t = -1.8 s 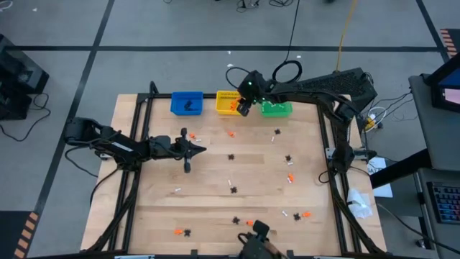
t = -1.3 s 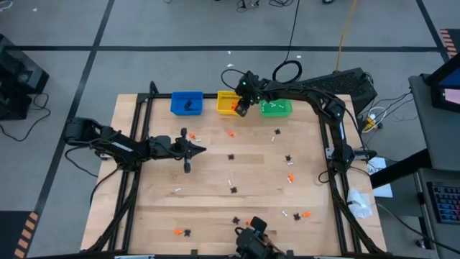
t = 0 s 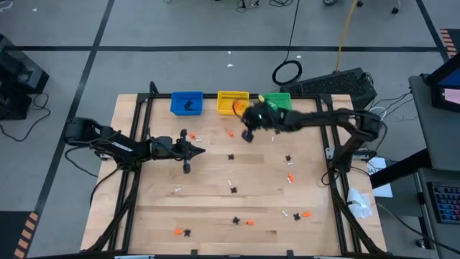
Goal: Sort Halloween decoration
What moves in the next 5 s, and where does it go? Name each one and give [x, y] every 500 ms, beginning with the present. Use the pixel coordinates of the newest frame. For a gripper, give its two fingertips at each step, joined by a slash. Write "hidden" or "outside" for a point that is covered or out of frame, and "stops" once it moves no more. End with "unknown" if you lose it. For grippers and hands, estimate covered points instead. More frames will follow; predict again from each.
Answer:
robot's right gripper: [241, 121]/[241, 121] [242, 153]/[243, 151] [271, 137]/[276, 135] [272, 139]/[277, 137] [279, 144]/[283, 140] [283, 144]/[284, 142] [280, 143]/[280, 143] [270, 117]/[270, 117] [276, 104]/[276, 104] [280, 103]/[280, 103] [283, 103]/[283, 103]

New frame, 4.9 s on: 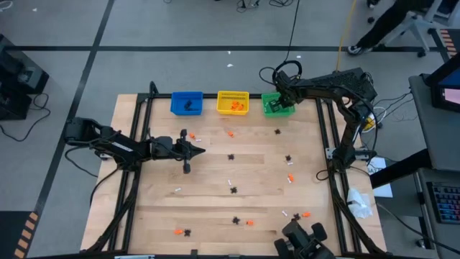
robot's left gripper: [206, 151]/[206, 151] [207, 145]/[207, 145] [199, 131]/[199, 131] [187, 142]/[188, 144] [185, 180]/[185, 187] [190, 218]/[190, 226] [188, 225]/[188, 233] [188, 230]/[188, 239] [186, 225]/[186, 233] [188, 225]/[187, 228] [188, 216]/[188, 217]
robot's right gripper: [284, 103]/[284, 103] [273, 95]/[273, 95] [258, 104]/[258, 104] [257, 106]/[257, 106] [257, 106]/[257, 106] [255, 111]/[255, 111] [252, 119]/[252, 119] stops

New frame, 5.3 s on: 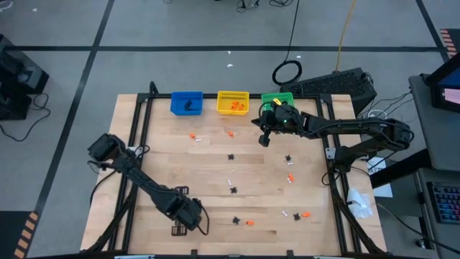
robot's left gripper: [186, 214]/[186, 214] [181, 213]/[183, 221] [181, 212]/[183, 221] [185, 213]/[187, 222] [183, 211]/[185, 221] [183, 210]/[184, 218] [183, 212]/[183, 212] [189, 165]/[189, 165] [186, 112]/[186, 112] [184, 105]/[184, 105] [185, 102]/[187, 105]

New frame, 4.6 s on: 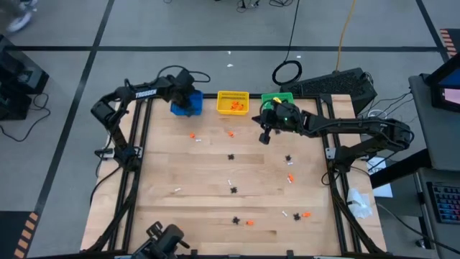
orange pumpkin decoration: [231, 134] [231, 134] [231, 134] [231, 134] [231, 134] [231, 134] hidden hidden hidden [235, 103] [235, 104]
robot's left gripper: [185, 104]/[185, 104] [186, 102]/[188, 105] [201, 102]/[202, 102] [205, 120]/[205, 120] [204, 138]/[204, 138] [204, 141]/[204, 141] stops
robot's right gripper: [252, 118]/[252, 118] [253, 115]/[253, 115] [253, 116]/[253, 116] [248, 143]/[248, 143] [240, 161]/[241, 156] [234, 136]/[238, 130] [227, 134]/[231, 129] [229, 128]/[230, 128] [233, 99]/[233, 99] [236, 100]/[237, 99] [242, 101]/[245, 97]

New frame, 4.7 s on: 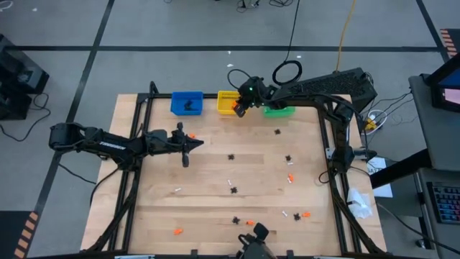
black toy spider: [277, 132] hidden hidden hidden hidden hidden hidden [217, 127] [201, 110] [194, 103] [193, 103]
robot's left gripper: [204, 142]/[204, 142] [203, 142]/[203, 142] [204, 142]/[204, 142] [203, 143]/[203, 143] [203, 143]/[203, 143] [202, 140]/[202, 140] [199, 135]/[199, 135] [190, 128]/[190, 128] stops
robot's right gripper: [236, 101]/[238, 98] [255, 111]/[256, 109] [277, 129]/[282, 126] [275, 132]/[280, 129] [276, 131]/[278, 130] [269, 134]/[270, 134] [250, 140]/[250, 140] [233, 130]/[233, 130] [204, 109]/[204, 109] [195, 102]/[195, 102] [196, 105]/[197, 104]

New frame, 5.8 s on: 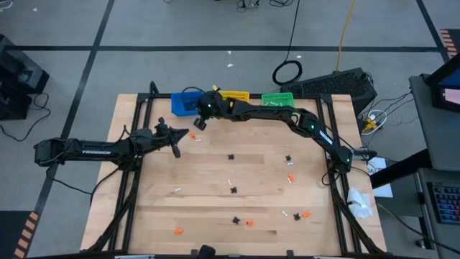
robot's left gripper: [189, 130]/[189, 130] [190, 134]/[190, 134] [195, 141]/[195, 141] stops
robot's right gripper: [198, 108]/[198, 107] [209, 123]/[209, 123] [249, 147]/[249, 147] [287, 169]/[288, 169] [291, 166]/[294, 161] [290, 165]/[291, 160] [293, 167]/[293, 166] [279, 165]/[279, 165] [267, 132]/[267, 132] [273, 104]/[273, 104] [273, 102]/[273, 101]

